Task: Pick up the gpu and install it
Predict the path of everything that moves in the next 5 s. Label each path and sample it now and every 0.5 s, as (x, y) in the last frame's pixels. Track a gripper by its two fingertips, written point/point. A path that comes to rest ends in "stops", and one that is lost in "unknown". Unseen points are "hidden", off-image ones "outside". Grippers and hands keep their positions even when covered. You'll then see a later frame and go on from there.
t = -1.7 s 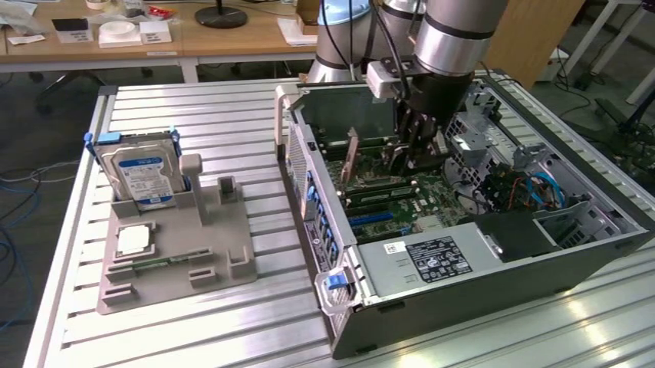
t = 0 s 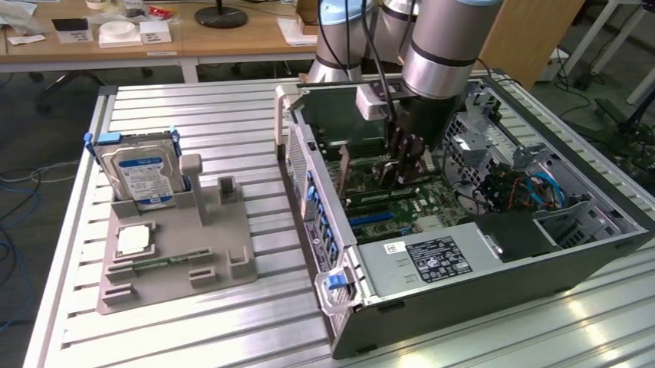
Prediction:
graphics card: (387, 177) (385, 180) (384, 183) (382, 186) (381, 189) (380, 191) (379, 194) (378, 197) stops
gripper: (392, 180)/(396, 188) (389, 183)/(393, 192) (390, 187)/(394, 196) (388, 189)/(393, 198) (387, 192)/(391, 201) (385, 193)/(390, 202) (384, 196)/(388, 205) (383, 199)/(387, 208) (382, 201)/(386, 210) stops

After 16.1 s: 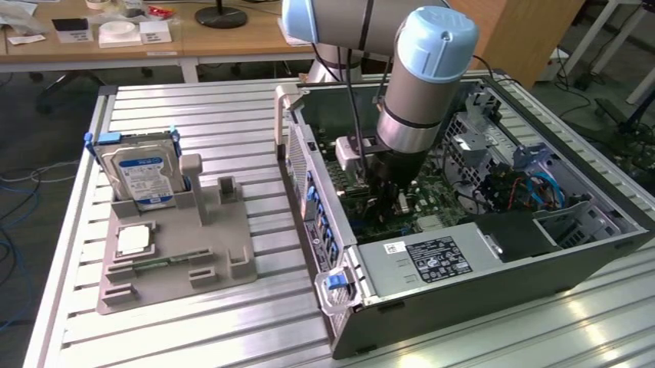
gripper: (372, 210)/(379, 225) (374, 205)/(381, 220) (376, 201)/(383, 216) (379, 194)/(386, 209) (381, 185)/(389, 200) (382, 182)/(390, 198) (382, 182)/(390, 198) (383, 184)/(389, 196) (386, 190)/(386, 190) stops

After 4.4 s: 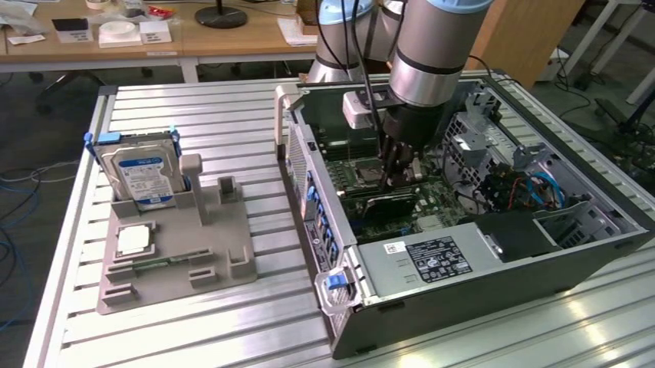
gripper: (386, 190)/(386, 190) (386, 190)/(386, 190) (386, 190)/(386, 190) (385, 190)/(385, 190) (385, 190)/(385, 190) (384, 190)/(385, 190) (380, 192)/(380, 192) (374, 193)/(374, 193) (371, 193)/(371, 194) stops

